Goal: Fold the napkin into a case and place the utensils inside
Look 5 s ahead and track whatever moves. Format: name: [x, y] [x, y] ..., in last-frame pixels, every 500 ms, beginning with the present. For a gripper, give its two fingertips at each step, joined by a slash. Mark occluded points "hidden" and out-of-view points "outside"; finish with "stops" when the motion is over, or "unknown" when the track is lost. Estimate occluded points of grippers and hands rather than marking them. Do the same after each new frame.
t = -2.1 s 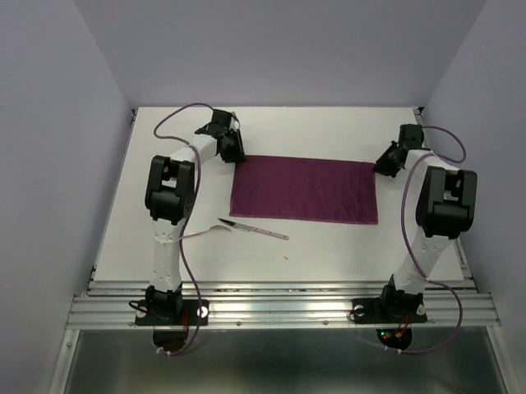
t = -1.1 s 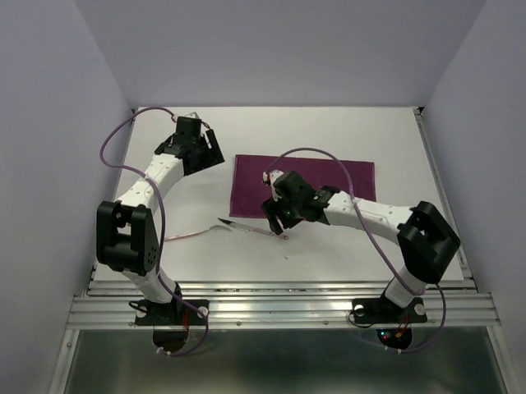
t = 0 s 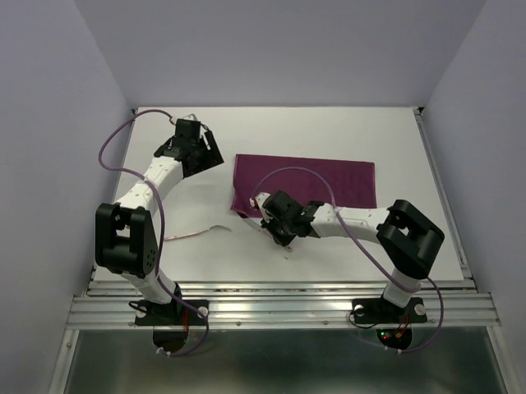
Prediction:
pink-handled knife: [263, 231] [270, 217] [342, 175] [398, 197] [395, 209] stops
robot's left gripper: [201, 169]/[220, 161] [200, 165]/[220, 157] [213, 166]/[232, 159] [253, 185]/[271, 181] [247, 185]/[265, 181] [243, 179]/[262, 175] [256, 151]/[274, 147] [251, 158]/[267, 153] [250, 158]/[266, 153] [236, 156]/[252, 151] [232, 156]/[248, 152]
robot's right gripper: [277, 239]/[277, 239] [285, 230]/[286, 229] [343, 191]/[344, 191] [390, 209]/[391, 210] [384, 216]/[395, 223] [372, 191]/[385, 199] [339, 167]/[341, 168] [340, 164]/[341, 165] [360, 165]/[362, 166] [361, 165]/[362, 166] [363, 162]/[368, 165]

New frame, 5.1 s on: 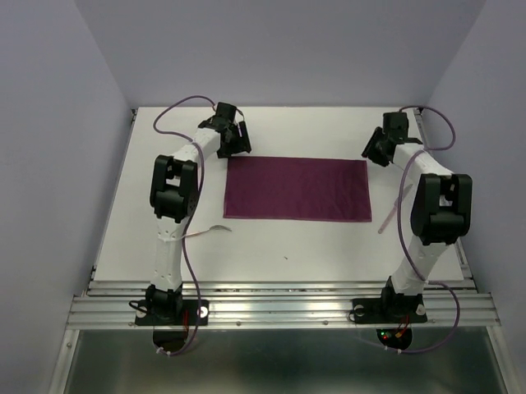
robot's left gripper: [231, 156]/[248, 151] [223, 150]/[241, 144] [216, 172]/[234, 165] [215, 179]/[232, 173] [211, 181]/[229, 174] [222, 179]/[239, 173] [244, 183]/[261, 178] [258, 189]/[275, 184] [255, 189]/[271, 183] [259, 190]/[268, 186] [262, 189]/[269, 186]
robot's right gripper: [367, 156]/[375, 160] [365, 184]/[376, 190] [362, 189]/[371, 193] [362, 189]/[367, 191] [363, 189]/[363, 189] [365, 186]/[365, 186] [342, 168]/[342, 168] [300, 170]/[300, 170] [284, 177]/[284, 177] [276, 177]/[276, 177] [272, 175]/[272, 175]

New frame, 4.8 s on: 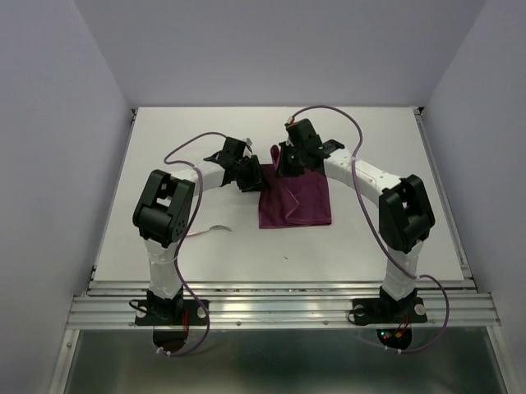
robot's left gripper: [261, 189]/[269, 186] [262, 190]/[269, 187] [259, 190]/[267, 187] [253, 191]/[262, 189] [257, 189]/[265, 187] [259, 188]/[267, 185] [259, 187]/[268, 184] [256, 189]/[265, 186] [242, 179]/[251, 176] [236, 174]/[246, 170] [248, 188]/[257, 185]
robot's right gripper: [275, 176]/[275, 176] [265, 176]/[265, 176] [265, 178]/[265, 178] [265, 179]/[265, 179] [268, 182]/[268, 182] [270, 182]/[270, 182] [271, 184]/[271, 184] [271, 183]/[271, 183] [264, 186]/[275, 186] [275, 185]/[284, 186] [320, 199]/[321, 200]

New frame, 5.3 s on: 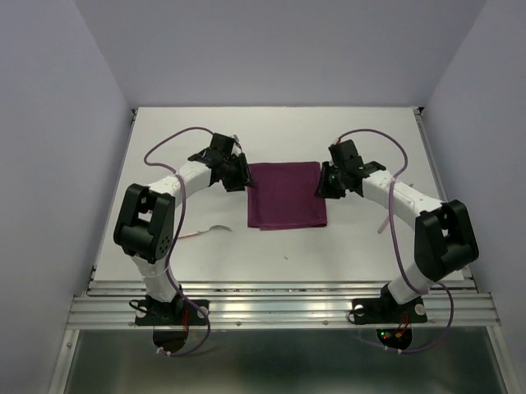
purple cloth napkin: [286, 195] [286, 195] [286, 195] [285, 195] [283, 195] [287, 196] [285, 196] [285, 196] [288, 195] [299, 193] [310, 191]
robot's left gripper: [244, 188]/[253, 185] [188, 163]/[198, 156] [187, 167]/[197, 160] [188, 169]/[198, 162] [190, 172]/[200, 165] [194, 173]/[204, 166] [230, 187]/[238, 183] [250, 192]/[257, 189] [257, 196]/[262, 193] stops
robot's right gripper: [314, 195]/[317, 195] [251, 190]/[260, 188] [245, 193]/[254, 190] [247, 195]/[251, 194] [249, 194]/[249, 194] [253, 186]/[253, 186] [273, 179]/[273, 179] [277, 176]/[277, 176] [303, 165]/[303, 165] [347, 161]/[347, 161] [371, 162]/[371, 162]

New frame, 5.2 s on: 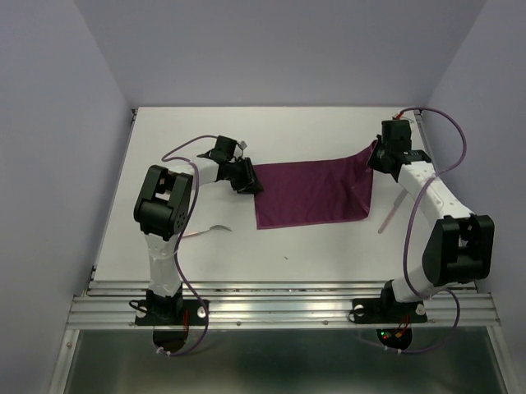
purple cloth napkin: [315, 190] [309, 192] [304, 193] [299, 193] [295, 194] stops
robot's left gripper: [257, 192]/[262, 189] [259, 192]/[264, 190] [260, 192]/[265, 190] [260, 192]/[265, 190] [252, 189]/[257, 187] [249, 193]/[249, 193] [258, 193]/[258, 193] stops
robot's right gripper: [375, 163]/[375, 163] [358, 162]/[358, 162] [308, 166]/[308, 166] [290, 172]/[290, 172] [285, 173]/[285, 173] [284, 176]/[284, 176] [282, 173]/[282, 173] [270, 175]/[270, 175] [264, 181]/[264, 181] [259, 181]/[259, 181] [258, 184]/[258, 184]

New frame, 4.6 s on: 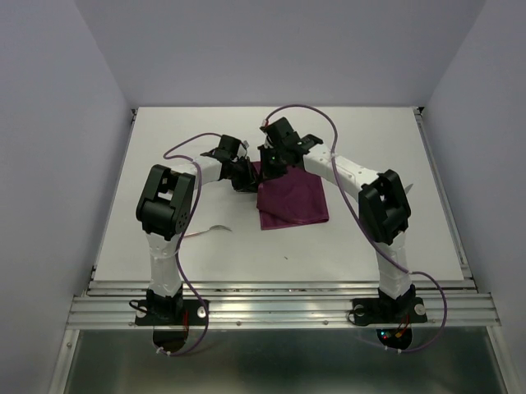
robot's left gripper: [260, 191]/[260, 191] [259, 191]/[259, 191] [258, 191]/[258, 191] [240, 195]/[243, 194] [239, 199]/[250, 196] [250, 213]/[262, 209] [255, 210]/[266, 207] [260, 208]/[271, 205] [264, 211]/[273, 207] [253, 220]/[263, 217] [252, 221]/[256, 220]
robot's right gripper: [259, 180]/[259, 180] [258, 185]/[258, 185] [256, 186]/[260, 185] [262, 190]/[276, 188] [284, 195]/[298, 194] [316, 174]/[332, 178] [315, 176]/[330, 179] [314, 176]/[330, 179] [314, 176]/[330, 180] [314, 178]/[330, 181] [321, 198]/[328, 199]

